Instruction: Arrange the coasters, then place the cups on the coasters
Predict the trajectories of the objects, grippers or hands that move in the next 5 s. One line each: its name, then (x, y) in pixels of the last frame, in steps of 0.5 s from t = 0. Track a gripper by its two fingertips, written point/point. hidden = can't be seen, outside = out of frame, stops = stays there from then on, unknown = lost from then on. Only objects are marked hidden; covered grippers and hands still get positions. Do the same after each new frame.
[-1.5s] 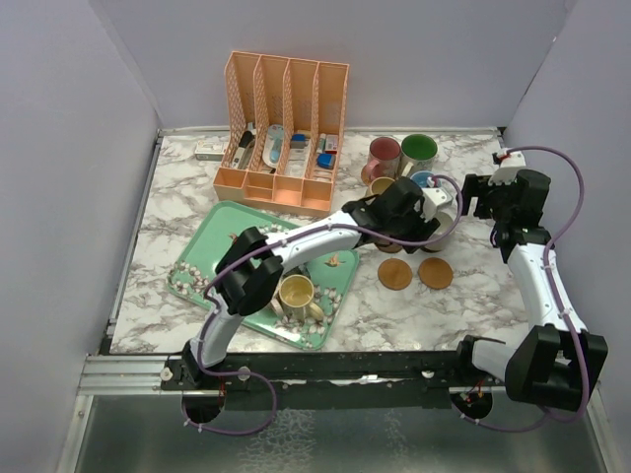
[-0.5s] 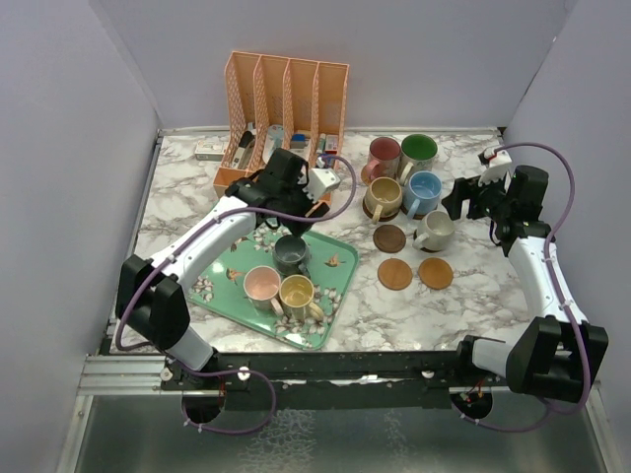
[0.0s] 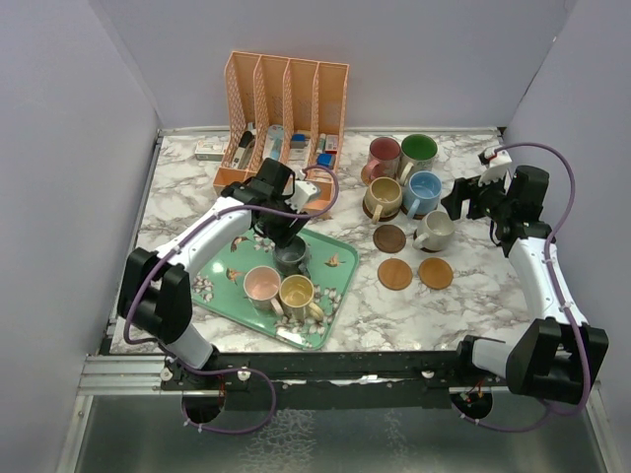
dark grey mug: (292, 256) (297, 255) (303, 254) (308, 254) (313, 254) (314, 253) (321, 256) (321, 256) (322, 256) (328, 253) (357, 236)
robot's left gripper: (276, 230)/(290, 244) (280, 242)/(287, 248) (292, 240)/(297, 245) (305, 234)/(314, 245) (292, 232)/(304, 247) (303, 238)/(308, 244) (322, 235)/(325, 242) (314, 227)/(321, 243) (312, 239)/(315, 245) (320, 237)/(322, 239) (350, 219)/(352, 221)

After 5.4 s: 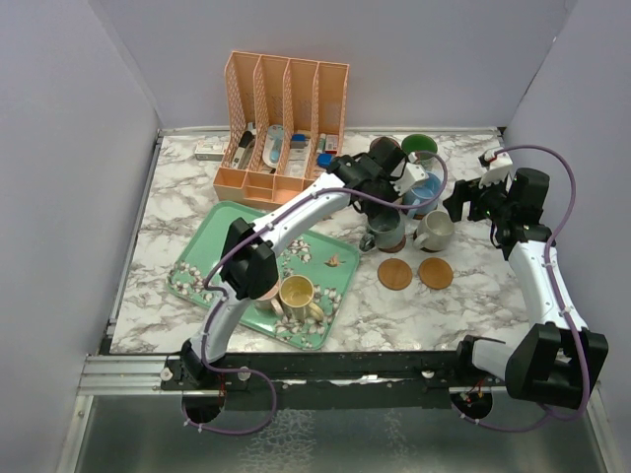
robot's right gripper: (445, 201)/(472, 194) (445, 201)/(472, 194) (445, 201)/(472, 193) (445, 200)/(473, 193) (446, 200)/(473, 193) (452, 199)/(481, 194) (456, 199)/(486, 195) stops

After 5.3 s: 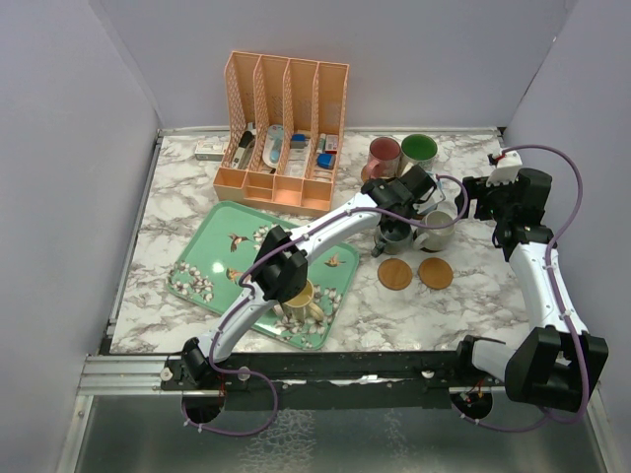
yellow mug: (299, 297) (299, 297) (299, 297) (299, 297) (299, 297) (299, 297) (303, 292) (306, 289) (307, 288) (307, 288) (312, 293)
robot's left gripper: (384, 218)/(386, 220) (384, 215)/(387, 220) (386, 207)/(392, 218) (369, 199)/(378, 220) (310, 235)/(316, 259) (290, 264)/(294, 283) (300, 267)/(302, 281) (319, 259)/(319, 277) (298, 252)/(302, 269) (304, 267)/(307, 275) (317, 267)/(321, 280)
robot's right gripper: (456, 199)/(486, 195) (456, 199)/(486, 195) (456, 198)/(486, 194) (459, 180)/(490, 172) (445, 195)/(471, 185) (444, 199)/(470, 189) (444, 200)/(470, 191) stops

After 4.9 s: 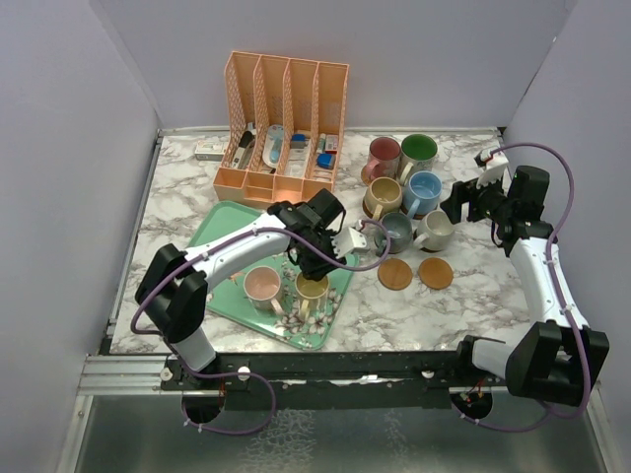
yellow mug: (312, 293) (312, 293) (312, 289) (320, 276) (328, 271) (330, 270) (332, 269) (332, 268) (332, 268) (332, 268) (350, 272)
robot's left gripper: (317, 269)/(320, 280) (302, 270)/(307, 284) (307, 275)/(308, 277) (318, 259)/(319, 262) (325, 255)/(326, 257) (327, 254)/(328, 256) (328, 238)/(335, 259) (288, 196)/(304, 219) (270, 190)/(290, 211) stops
robot's right gripper: (442, 204)/(467, 194) (442, 204)/(467, 194) (442, 204)/(467, 194) (436, 206)/(458, 192) (433, 212)/(453, 196) (430, 221)/(445, 205) (418, 236)/(427, 218) (370, 262)/(369, 240) (336, 285)/(330, 265) (330, 283)/(328, 276) (331, 282)/(330, 279)

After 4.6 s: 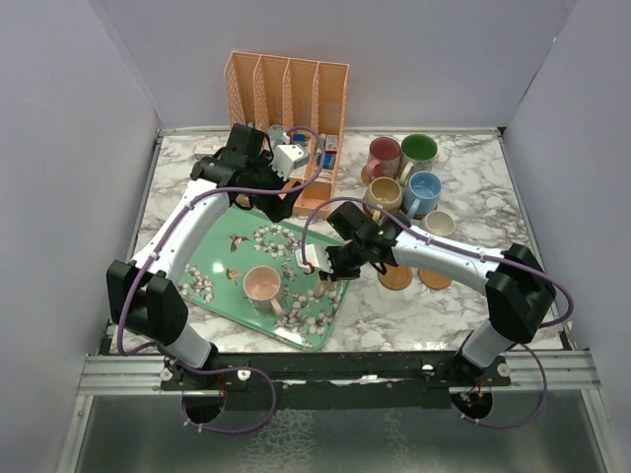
yellow mug: (332, 268) (354, 273) (376, 279) (400, 274) (414, 271) (424, 269) (435, 267) stops
robot's left gripper: (272, 194)/(291, 214) (270, 192)/(289, 213) (268, 182)/(287, 203) (267, 186)/(287, 207) (268, 191)/(287, 212) (270, 192)/(289, 213) stops
robot's right gripper: (330, 281)/(329, 276) (334, 282)/(333, 280) (370, 293)/(369, 290) (400, 291)/(400, 288) (419, 280)/(419, 277) (429, 274)/(430, 271) (435, 276)/(435, 273) (440, 272)/(440, 269) (438, 271)/(438, 268) (438, 273)/(438, 271) (438, 276)/(438, 274)

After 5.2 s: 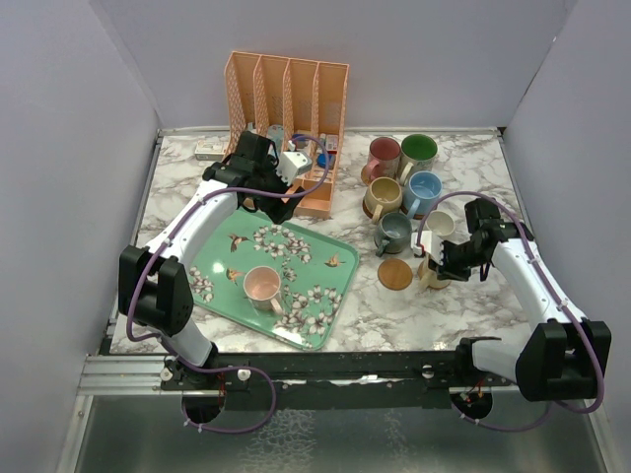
robot's right gripper: (438, 276)/(438, 273) (438, 276)/(438, 273) (438, 274)/(438, 270) (437, 273)/(438, 263) (435, 266)/(440, 248) (447, 252)/(458, 241) (451, 254)/(455, 250) (453, 252)/(455, 250) (453, 252)/(455, 249) (456, 251)/(458, 249) (453, 254)/(461, 248)

